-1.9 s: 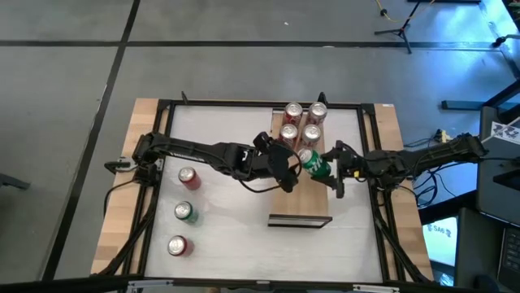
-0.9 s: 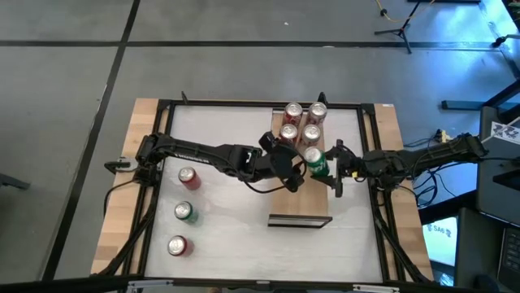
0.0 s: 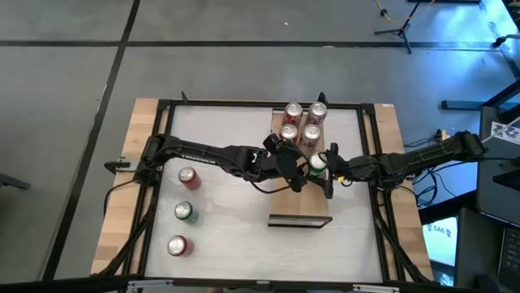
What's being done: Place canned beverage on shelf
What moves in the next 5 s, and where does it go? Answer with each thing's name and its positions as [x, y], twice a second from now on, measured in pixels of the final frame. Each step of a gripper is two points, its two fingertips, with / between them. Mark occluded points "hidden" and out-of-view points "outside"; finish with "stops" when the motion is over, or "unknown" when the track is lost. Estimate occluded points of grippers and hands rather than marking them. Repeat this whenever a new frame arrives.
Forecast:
robot's right gripper: [305, 177]/[308, 161] [304, 174]/[308, 158] [303, 170]/[306, 154] [303, 171]/[306, 155] [303, 173]/[306, 154] [303, 174]/[306, 153] [304, 173]/[308, 153] [310, 174]/[313, 153] [321, 173]/[323, 152] [329, 151]/[340, 133] [337, 132]/[354, 118]

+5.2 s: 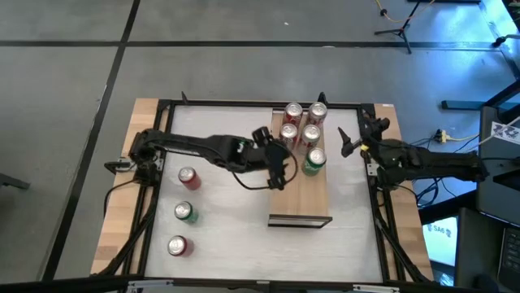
robot's left gripper: [283, 146]/[289, 162] [257, 133]/[261, 149] [251, 134]/[256, 149] [252, 135]/[257, 150] [253, 134]/[258, 149] [245, 137]/[249, 152] [224, 143]/[231, 157] [199, 154]/[209, 166] [190, 162]/[201, 174] [185, 168]/[196, 179] [183, 165]/[195, 175]
robot's right gripper: [339, 128]/[357, 115] [341, 123]/[360, 113] [333, 117]/[352, 107] [326, 119]/[341, 107] [321, 120]/[335, 108] [329, 123]/[344, 110] [331, 139]/[342, 123] [332, 159]/[334, 141] [336, 170]/[332, 152] stops

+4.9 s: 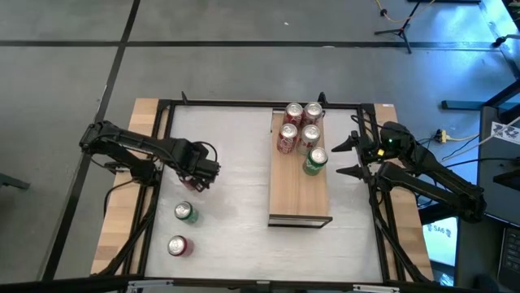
red soda can: [189, 178] [189, 178] [189, 178] [189, 178] hidden hidden hidden hidden hidden hidden [278, 160]
robot's left gripper: [183, 165]/[195, 175] [182, 170]/[193, 181] [179, 168]/[195, 182] [177, 166]/[193, 181] [178, 172]/[192, 187] [182, 173]/[196, 188] [184, 175]/[198, 187] [194, 177]/[205, 187] [216, 170]/[228, 178] [247, 161]/[258, 172] [264, 151]/[274, 163]

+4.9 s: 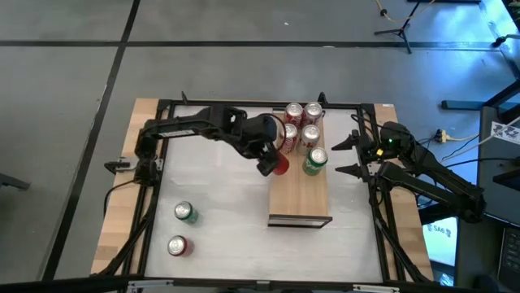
robot's left gripper: [262, 152]/[272, 164] [268, 148]/[278, 160] [270, 149]/[280, 161] [268, 151]/[278, 163] [271, 152]/[281, 165] [270, 152]/[281, 166] [270, 152]/[281, 166] [270, 152]/[282, 167] [271, 158]/[278, 177] [268, 158]/[274, 178] [269, 148]/[274, 169]

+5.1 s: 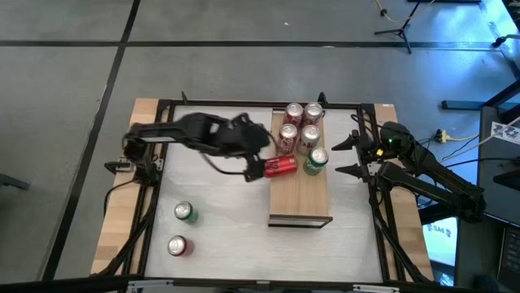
robot's left gripper: [263, 140]/[269, 162] [244, 147]/[251, 168] [247, 155]/[251, 171] [255, 161]/[259, 177] [259, 161]/[261, 177] [263, 159]/[265, 177] [263, 160]/[265, 177] [261, 164]/[263, 182] stops

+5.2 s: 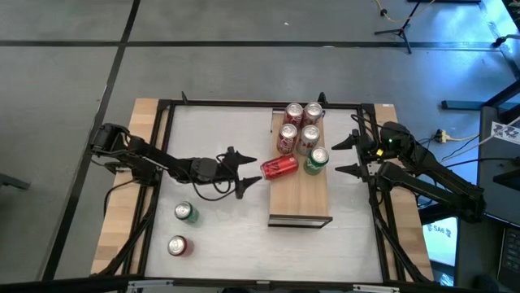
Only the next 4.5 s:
robot's left gripper: [258, 161]/[262, 178] [258, 164]/[262, 180] [258, 164]/[262, 180] [258, 164]/[262, 181] [258, 164]/[262, 181] [258, 162]/[262, 178] [258, 162]/[263, 181] [261, 163]/[265, 182] [265, 163]/[270, 184] [266, 163]/[272, 183]

